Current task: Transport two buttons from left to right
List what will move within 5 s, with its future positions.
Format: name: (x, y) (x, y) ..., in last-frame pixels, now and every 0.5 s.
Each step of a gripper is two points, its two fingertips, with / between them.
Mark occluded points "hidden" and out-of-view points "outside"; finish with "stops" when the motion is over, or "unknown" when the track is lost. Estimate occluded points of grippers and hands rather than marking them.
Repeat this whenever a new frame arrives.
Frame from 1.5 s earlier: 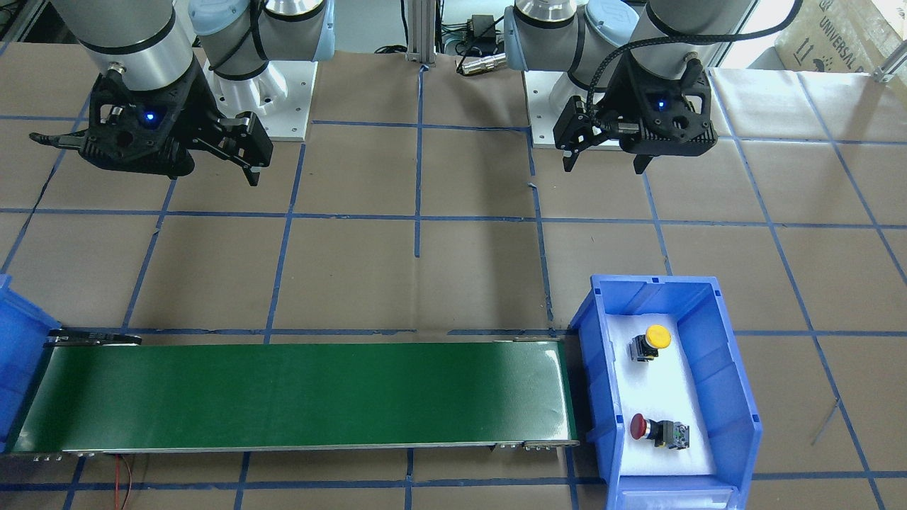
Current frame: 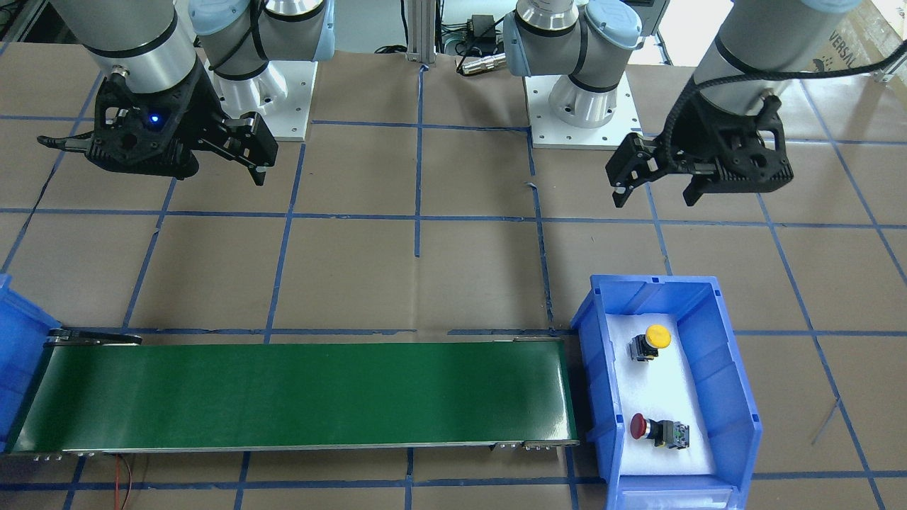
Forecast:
yellow push button: (651, 343) (651, 343) (651, 343) (651, 343) (651, 343) (651, 342) (657, 328) (664, 315) (552, 342) (515, 359) (499, 372)
robot's left gripper: (681, 204)/(616, 205) (688, 303)/(628, 302) (684, 323)/(628, 323) (686, 332)/(632, 333) (681, 339)/(634, 340) (671, 340)/(634, 341) (676, 331)/(651, 331) (660, 297)/(631, 296) (557, 336)/(528, 337) (520, 363)/(493, 363) (530, 366)/(487, 366)
robot's right gripper: (260, 181)/(188, 176) (258, 179)/(186, 174) (253, 186)/(180, 180) (244, 190)/(168, 185) (237, 187)/(158, 182) (239, 193)/(156, 191) (253, 199)/(174, 197) (243, 202)/(163, 200) (252, 194)/(172, 195) (264, 193)/(189, 198) (256, 189)/(182, 193)

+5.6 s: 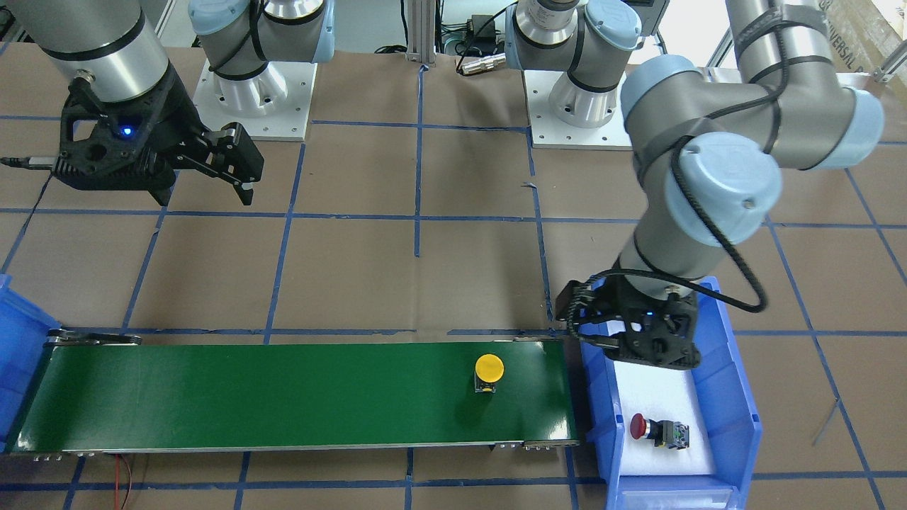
yellow push button: (488, 374) (478, 374) (469, 374) (459, 374) (450, 374) (440, 374) (430, 375) (420, 375) (411, 375) (402, 375) (393, 375)
red push button: (660, 431) (660, 431) (660, 431) (660, 431) (660, 431) (660, 430) (660, 430) (644, 421) (607, 401) (570, 382) (541, 375)
robot's left gripper: (640, 338)/(575, 329) (713, 356)/(650, 326) (710, 396)/(667, 344) (683, 428)/(666, 369) (668, 453)/(662, 394) (665, 464)/(661, 405) (660, 455)/(657, 417) (662, 433)/(658, 406) (644, 370)/(637, 343) (588, 366)/(578, 340) (540, 393)/(532, 369)
robot's right gripper: (248, 201)/(172, 202) (249, 225)/(174, 226) (251, 242)/(177, 243) (242, 243)/(167, 243) (237, 246)/(162, 246) (230, 251)/(154, 250) (220, 253)/(143, 252) (214, 256)/(138, 254) (211, 258)/(136, 255) (207, 259)/(131, 256) (194, 260)/(117, 256)

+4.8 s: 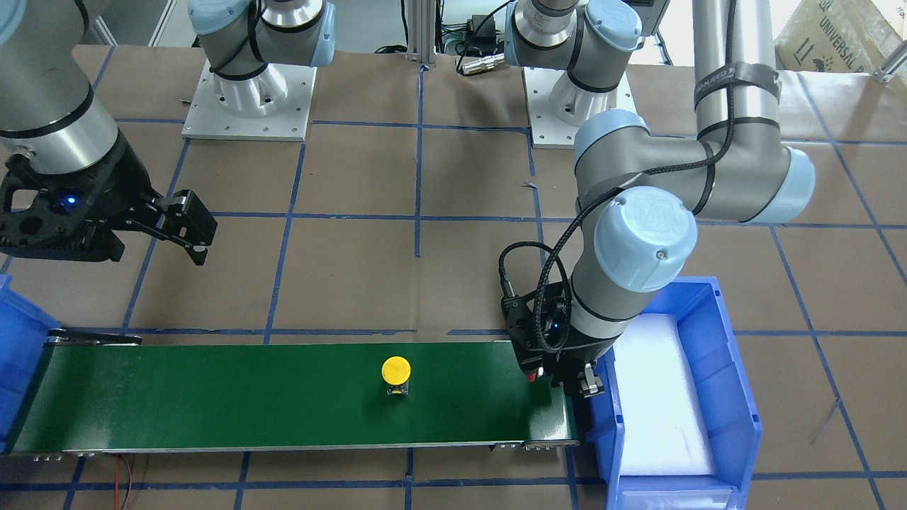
yellow push button: (397, 375) (387, 375) (378, 375) (368, 376) (359, 377) (350, 377) (341, 377) (332, 377) (322, 378) (312, 378) (303, 378)
red push button: (548, 371) (531, 380) (516, 388) (512, 386) (508, 385) (503, 383) (495, 381) (486, 380) (477, 380) (469, 380) (461, 381)
robot's left gripper: (558, 380)/(549, 355) (528, 397)/(516, 374) (533, 389)/(509, 375) (527, 373)/(503, 370) (518, 377)/(493, 376) (514, 377)/(489, 381) (531, 369)/(479, 375) (573, 277)/(507, 276) (626, 204)/(559, 200) (633, 200)/(565, 196) (632, 197)/(565, 193)
robot's right gripper: (202, 260)/(126, 256) (186, 261)/(110, 256) (185, 261)/(109, 257) (187, 262)/(111, 258) (186, 261)/(110, 258) (189, 266)/(114, 263) (193, 293)/(120, 290) (203, 318)/(134, 316) (214, 336)/(147, 335) (214, 347)/(148, 345) (212, 357)/(151, 354)

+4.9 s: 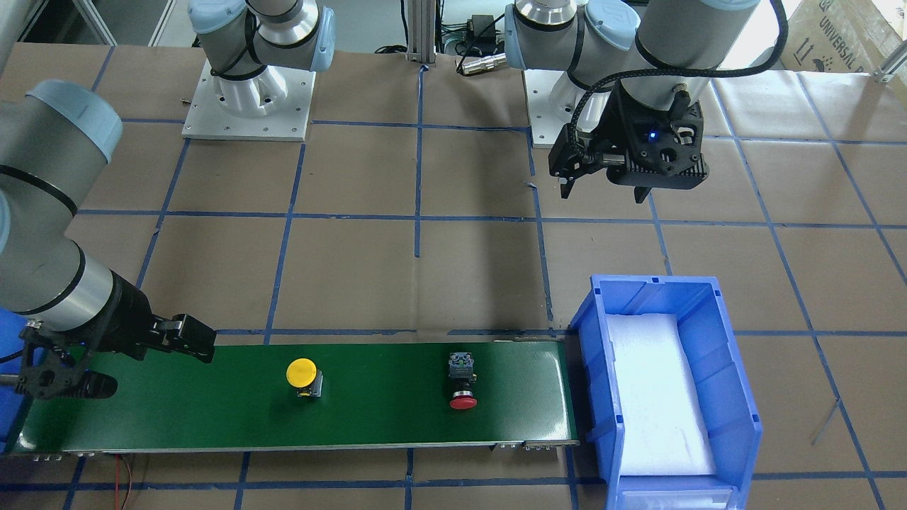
yellow push button: (305, 378) (295, 378) (286, 378) (277, 378) (267, 378) (257, 378) (248, 379) (240, 379) (231, 380) (222, 380) (214, 380)
red push button: (462, 381) (453, 381) (445, 381) (436, 381) (427, 381) (417, 381) (409, 382) (401, 382) (392, 382) (384, 382) (375, 382)
robot's right gripper: (210, 356)/(148, 353) (219, 366)/(160, 363) (222, 371)/(164, 368) (226, 371)/(169, 368) (222, 372)/(166, 369) (223, 372)/(166, 369) (224, 373)/(168, 370) (224, 373)/(168, 369) stops

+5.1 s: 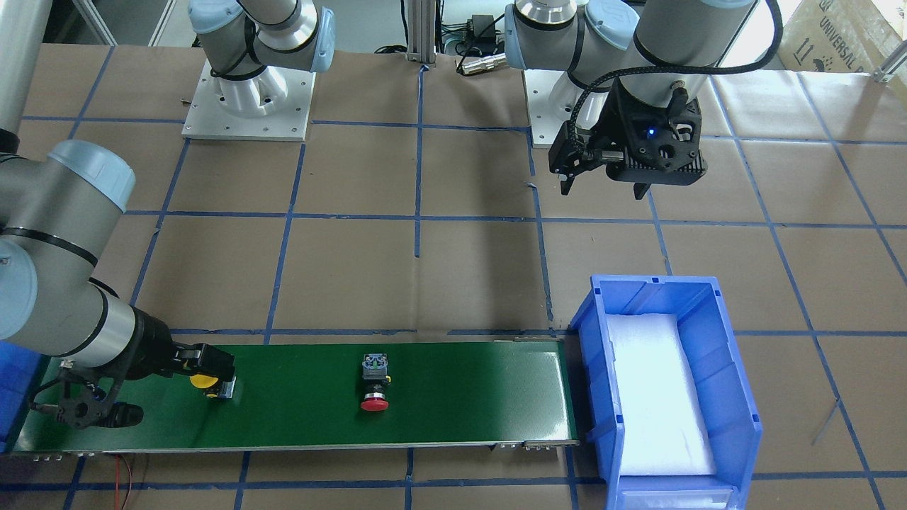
yellow push button: (213, 380) (203, 378) (189, 378) (173, 378) hidden hidden hidden hidden hidden hidden hidden
red push button: (374, 382) (368, 382) (359, 382) (350, 382) (342, 383) (335, 384) (326, 384) (318, 384) (310, 384) (301, 384) (292, 384)
robot's right gripper: (231, 374)/(176, 370) (230, 378)/(178, 375) (218, 378)/(182, 376) (191, 376)/(169, 374) (65, 376)/(38, 376) outside outside outside outside outside (42, 395)/outside

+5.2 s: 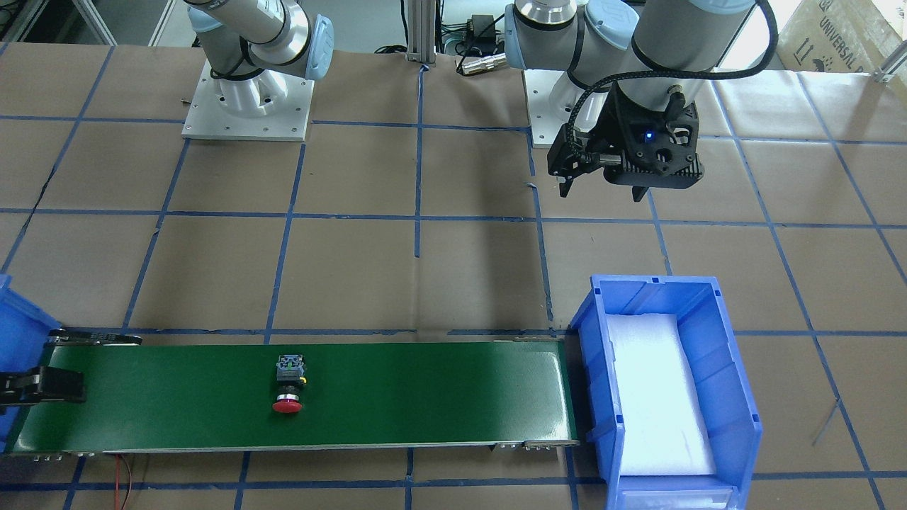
red push button: (289, 384) (281, 384) (273, 384) (265, 384) (258, 384) (250, 384) (242, 384) (234, 384) (226, 385) (218, 385) (209, 385)
robot's right gripper: (76, 396)/(2, 408) (150, 391)/(87, 394) (171, 386)/(111, 388) (175, 396)/(114, 398) (176, 398)/(116, 401) (177, 398)/(118, 400) (178, 397)/(119, 399) (178, 397)/(120, 399) (179, 395)/(121, 397) (183, 396)/(125, 396) (194, 393)/(138, 393)

